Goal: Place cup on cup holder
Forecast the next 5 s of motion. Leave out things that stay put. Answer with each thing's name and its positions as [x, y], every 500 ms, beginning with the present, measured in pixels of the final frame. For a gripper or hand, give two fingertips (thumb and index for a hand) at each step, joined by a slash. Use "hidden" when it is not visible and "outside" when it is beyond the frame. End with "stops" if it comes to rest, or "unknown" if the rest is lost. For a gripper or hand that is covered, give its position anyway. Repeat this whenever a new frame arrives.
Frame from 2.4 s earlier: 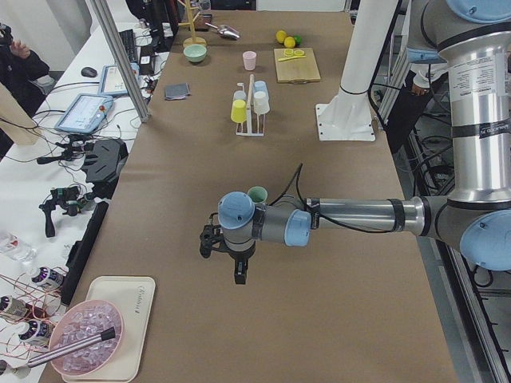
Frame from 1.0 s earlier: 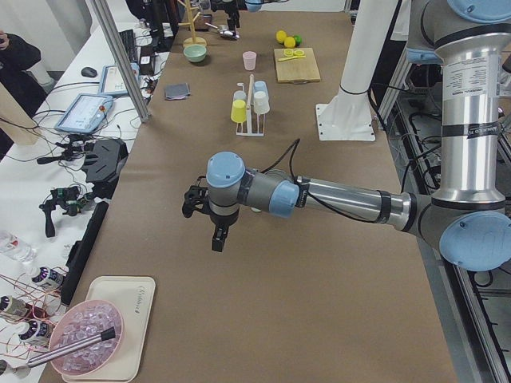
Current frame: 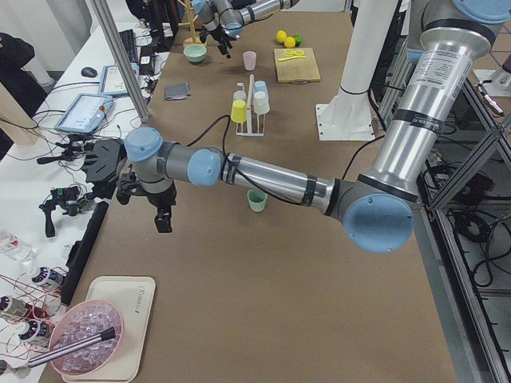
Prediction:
pink cup: [249, 61] [249, 61] [249, 61] [249, 61] [249, 61] [249, 61] [249, 61] [249, 60] [246, 57] [243, 54] [239, 51]
robot's left gripper: [168, 231]/[172, 206] [150, 205]/[154, 184] [175, 202]/[178, 184] [195, 203]/[197, 187] [206, 199]/[208, 183] [226, 201]/[229, 184] [240, 203]/[244, 186] [248, 206]/[252, 189] [255, 210]/[260, 194] [262, 212]/[266, 196] [266, 212]/[270, 200]
robot's right gripper: [230, 58]/[231, 49] [235, 62]/[236, 52] [238, 62]/[239, 53] [240, 65]/[242, 57] [242, 67]/[245, 59] [244, 67]/[247, 59] [247, 67]/[249, 59] [248, 68]/[250, 60] [250, 69]/[252, 61] [249, 67]/[251, 61] [239, 57]/[240, 52]

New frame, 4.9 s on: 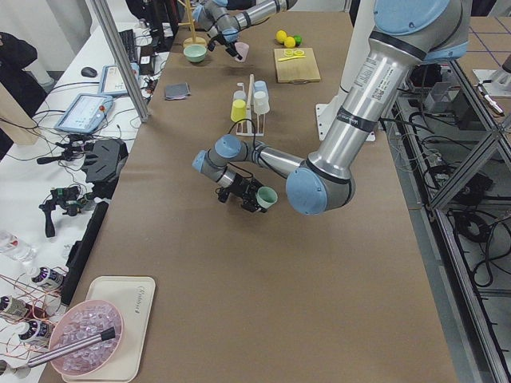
green cup: [265, 198] [250, 192] [235, 185] hidden hidden hidden [185, 116] [207, 105] [229, 94] [250, 84] [256, 89]
pink cup: [240, 52] [232, 46] [224, 40] [225, 34] [226, 28] [225, 27] [223, 29] [223, 40] [223, 51] [224, 62] [227, 67]
robot's left gripper: [266, 212]/[269, 200] [261, 209]/[264, 197] [235, 199]/[237, 185] [208, 187]/[211, 173] [187, 169]/[191, 154] [171, 148]/[178, 134] [180, 123]/[189, 109] [198, 99]/[208, 87] [224, 88]/[232, 77] [242, 91]/[250, 80] [249, 96]/[257, 85]
robot's right gripper: [242, 60]/[243, 54] [230, 48]/[230, 47] [225, 44]/[222, 46] [226, 38]/[221, 44] [230, 26]/[222, 35] [229, 21]/[218, 28] [229, 26]/[217, 30] [228, 35]/[215, 38] [229, 48]/[216, 51] [231, 60]/[218, 62] [234, 65]/[221, 68]

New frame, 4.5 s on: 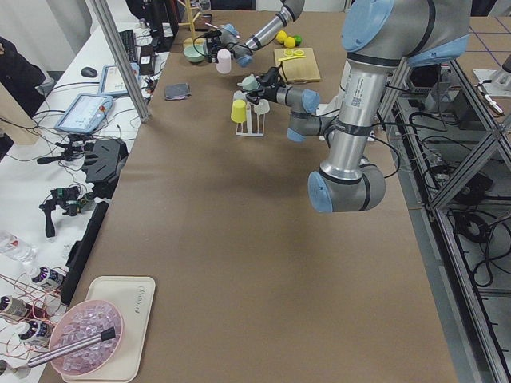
green cup: [250, 84] [256, 88] [259, 90] [259, 91] [259, 99] [259, 108] hidden hidden [259, 113] stops
pink cup: [224, 61] [227, 66] [231, 71] [236, 76] [238, 81] [240, 86] hidden hidden [240, 89] stops
person's hand: outside [2, 46]/[0, 50] [2, 47]/[0, 51] [2, 47]/[0, 51] outside outside outside outside outside [3, 37]/[0, 41] [7, 33]/[1, 37]
robot's left gripper: [241, 91]/[249, 80] [249, 96]/[257, 85] [250, 98]/[257, 87] [249, 98]/[256, 87] [249, 99]/[259, 86] [247, 96]/[257, 82] [220, 95]/[230, 81] [190, 121]/[201, 107] [184, 167]/[193, 151] [193, 219]/[200, 200] [202, 268]/[210, 244]
robot's right gripper: [231, 59]/[218, 62] [234, 64]/[220, 67] [240, 69]/[227, 73] [244, 74]/[231, 77] [246, 73]/[229, 78] [235, 63]/[218, 68] [218, 45]/[206, 60] [194, 38]/[200, 57] [203, 55]/[216, 60] [225, 56]/[233, 54] [245, 49]/[247, 45]

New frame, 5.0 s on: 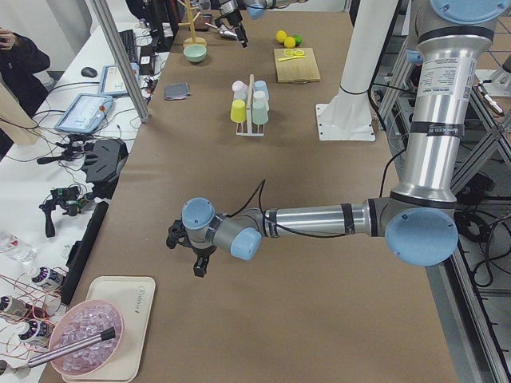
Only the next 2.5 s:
person's hand: [7, 33]/[1, 37] [8, 31]/[1, 36] [8, 30]/[1, 34] [18, 60]/[12, 65] [28, 91]/[24, 96] [34, 109]/[31, 115]
robot's left gripper: [204, 272]/[211, 248] [220, 315]/[226, 285] [227, 329]/[232, 297] [218, 303]/[221, 272] [216, 294]/[218, 263] [216, 289]/[218, 259]
robot's right gripper: [246, 48]/[247, 44] [246, 35]/[244, 29] [246, 26]/[249, 18] [247, 16]/[251, 10] stops

